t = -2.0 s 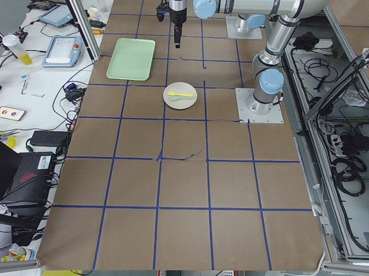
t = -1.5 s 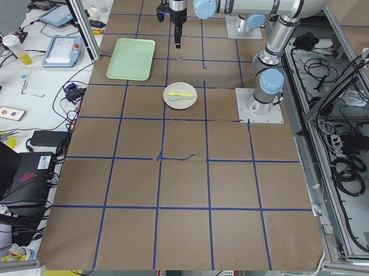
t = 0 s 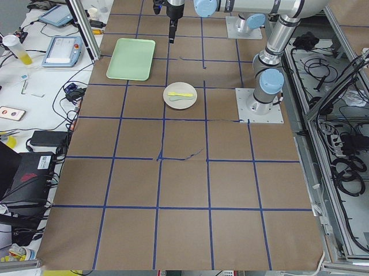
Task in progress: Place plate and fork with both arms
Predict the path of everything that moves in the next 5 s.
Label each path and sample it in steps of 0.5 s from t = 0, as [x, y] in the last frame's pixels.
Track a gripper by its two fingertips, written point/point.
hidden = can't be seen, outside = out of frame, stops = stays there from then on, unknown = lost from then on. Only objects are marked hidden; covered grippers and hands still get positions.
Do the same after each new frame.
robot's left gripper: [172, 44]/[173, 32] [172, 44]/[174, 32] [173, 44]/[174, 32] [173, 44]/[175, 33] [172, 57]/[173, 45] [172, 84]/[173, 71] [174, 107]/[175, 96] [177, 112]/[178, 103] [180, 113]/[180, 105] [182, 113]/[182, 108] [182, 110]/[182, 109]

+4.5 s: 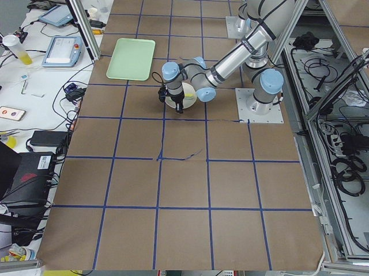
white round plate: [180, 95] [179, 94] [178, 92] [172, 87] [164, 82] [153, 73] [141, 64] [132, 57] stops
yellow plastic fork: [180, 94] [179, 93] [179, 91] [173, 86] [165, 80] hidden hidden hidden hidden hidden hidden
pale green spoon: [181, 98] [180, 97] [179, 95] [173, 90] [166, 84] hidden hidden hidden hidden hidden hidden
robot's left gripper: [182, 113]/[182, 108] [182, 110]/[182, 110] [178, 105]/[178, 104] [174, 100]/[174, 99] [166, 96]/[166, 95] [151, 88]/[151, 87] [136, 78]/[136, 77] [133, 69]/[133, 69] [133, 68]/[133, 68] [133, 68]/[133, 68] [131, 68]/[131, 65]

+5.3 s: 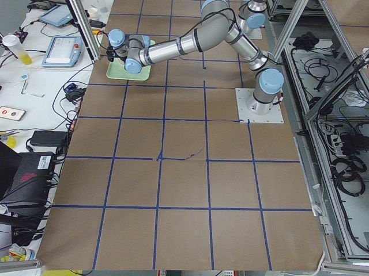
robot's left gripper: [130, 69]/[130, 61] [139, 71]/[138, 60] [151, 63]/[151, 52] [168, 47]/[168, 36] [176, 41]/[177, 30] stops
robot's right gripper: outside outside outside outside outside outside outside outside [164, 11]/[163, 3] [143, 37]/[144, 29] [134, 52]/[137, 44]

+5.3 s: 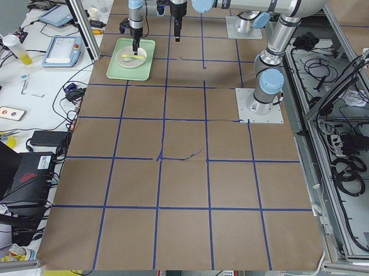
robot's right gripper: [135, 55]/[137, 47] [138, 57]/[138, 54] stops

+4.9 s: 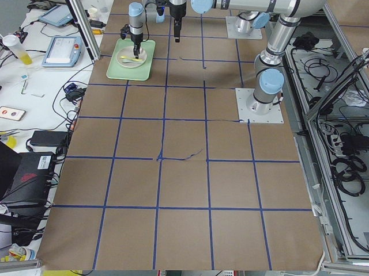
yellow plastic fork: [131, 59] [131, 59] [131, 59] [131, 58] [132, 57] [132, 56] [132, 51] [132, 44] [132, 41] [134, 42] [136, 43]
robot's right gripper: [137, 58]/[138, 54] [136, 57]/[137, 52] [136, 59]/[138, 52] [137, 61]/[139, 54] [138, 60]/[139, 54] [138, 59]/[140, 56] [138, 57]/[139, 55] [136, 47]/[137, 45] [139, 43]/[140, 40] [142, 45]/[142, 43] [142, 41]/[142, 34]

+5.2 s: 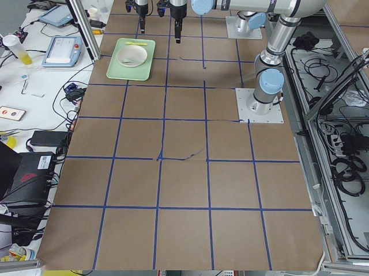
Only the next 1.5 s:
robot's right gripper: [142, 34]/[143, 26] [157, 14]/[157, 6] [172, 3]/outside outside

